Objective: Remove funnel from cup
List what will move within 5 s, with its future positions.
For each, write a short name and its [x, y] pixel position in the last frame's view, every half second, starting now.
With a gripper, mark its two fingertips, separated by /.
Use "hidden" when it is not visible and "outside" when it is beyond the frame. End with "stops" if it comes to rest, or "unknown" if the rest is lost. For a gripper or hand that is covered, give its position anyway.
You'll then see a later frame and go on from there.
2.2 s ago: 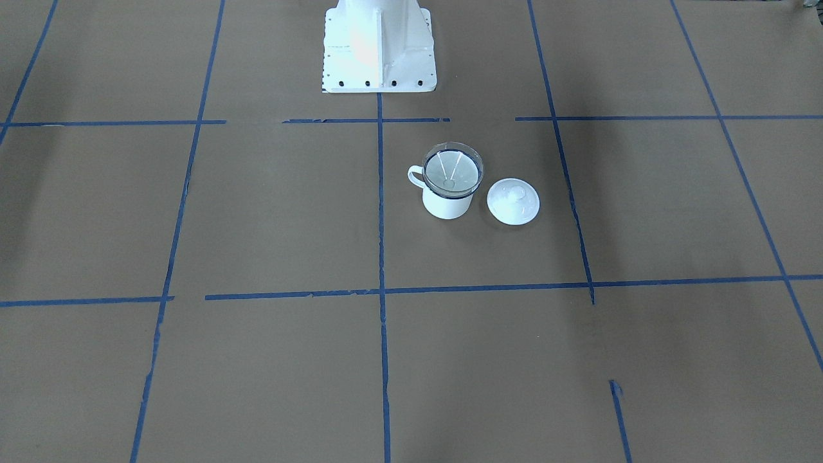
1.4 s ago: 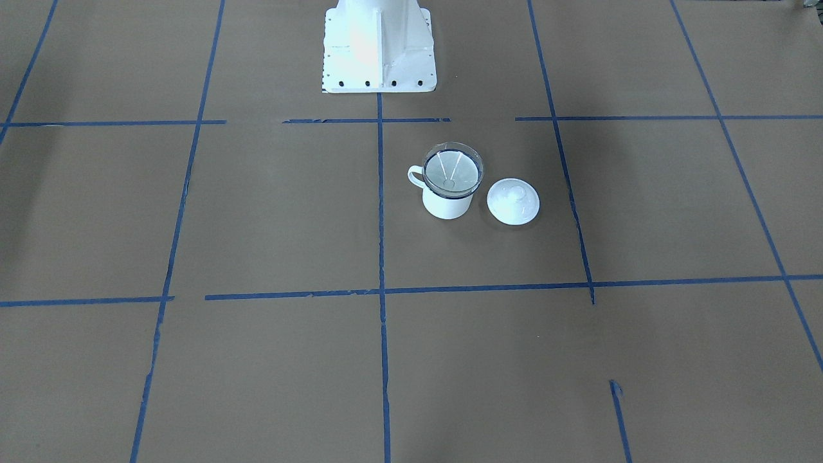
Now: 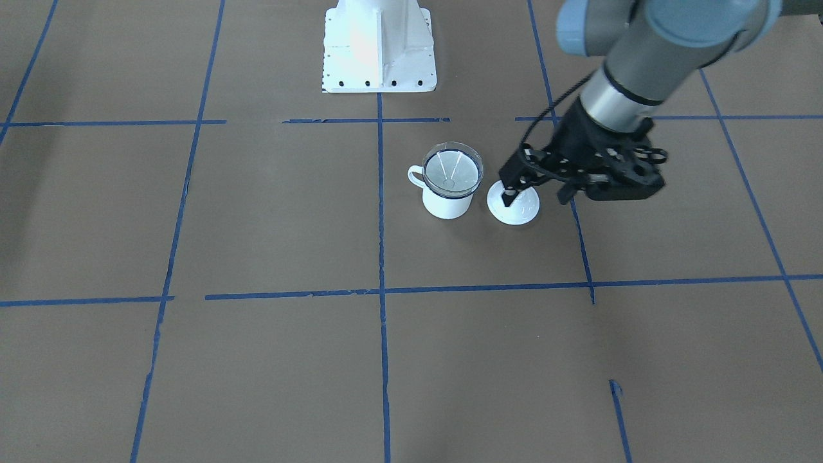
clear plastic funnel: [453, 174] [453, 174] [453, 174] [453, 174] [461, 175] [473, 177] [485, 179] [505, 243] [527, 321] [541, 338] [555, 355]
robot's left gripper: [559, 204]/[508, 205] [469, 180]/[421, 192] [450, 175]/[404, 186] [445, 175]/[404, 185] [427, 182]/[422, 183] [430, 172]/[429, 172] [458, 161]/[456, 161] [488, 243]/[487, 244] [527, 336]/[526, 337] [551, 362]/[550, 363] [556, 366]/[556, 367]

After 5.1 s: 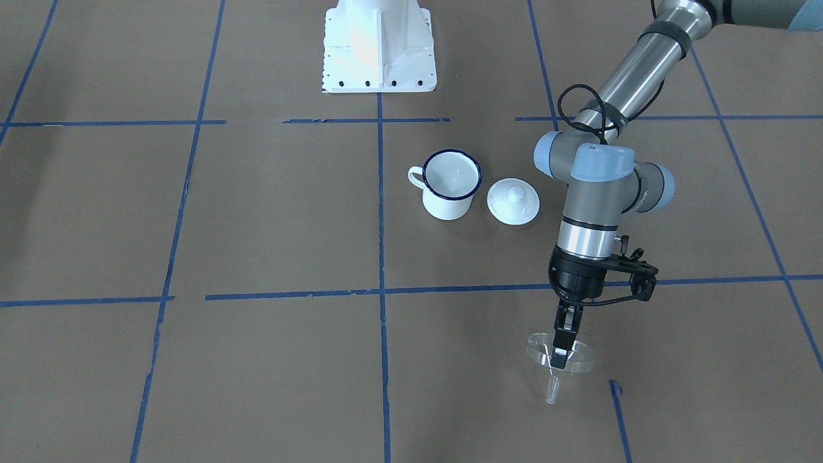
robot's left gripper: [557, 366]/[557, 367] [558, 365]/[557, 369] [564, 342]/[552, 358] [593, 281]/[555, 281] [601, 227]/[557, 225] [581, 192]/[537, 204] [549, 199]/[510, 212] [546, 200]/[506, 211] [536, 192]/[496, 201] stops

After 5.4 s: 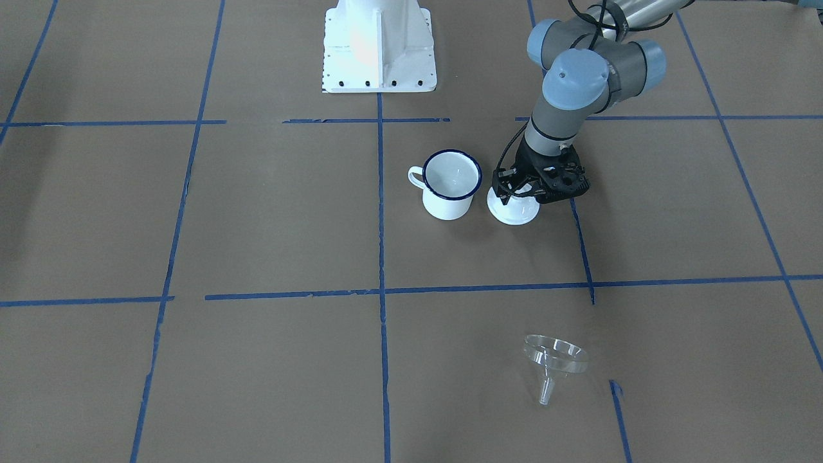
white round lid: [513, 201] [515, 201] [515, 200] [519, 184] [524, 164] [496, 163] [462, 165] [451, 168] [452, 172] stops
robot's left gripper: [531, 195]/[503, 202] [529, 195]/[510, 200] [526, 195]/[511, 199] [525, 187]/[510, 190] [541, 157]/[524, 161] [489, 147]/[471, 152] [464, 156]/[447, 162] [465, 160]/[448, 165] [465, 166]/[448, 172] stops

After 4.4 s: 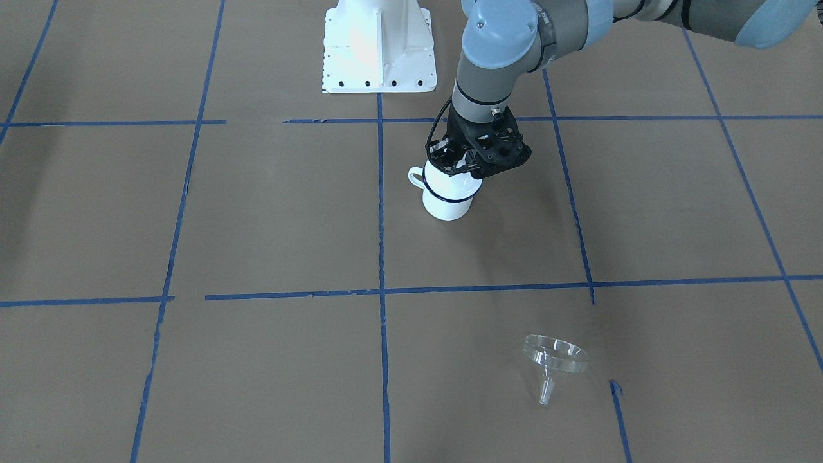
robot's left gripper: [466, 168]/[449, 174] [467, 169]/[451, 175] [468, 170]/[452, 176] [470, 170]/[454, 176] [488, 158]/[445, 170] [602, 170]/[548, 171] outside/[773, 167] outside outside outside outside

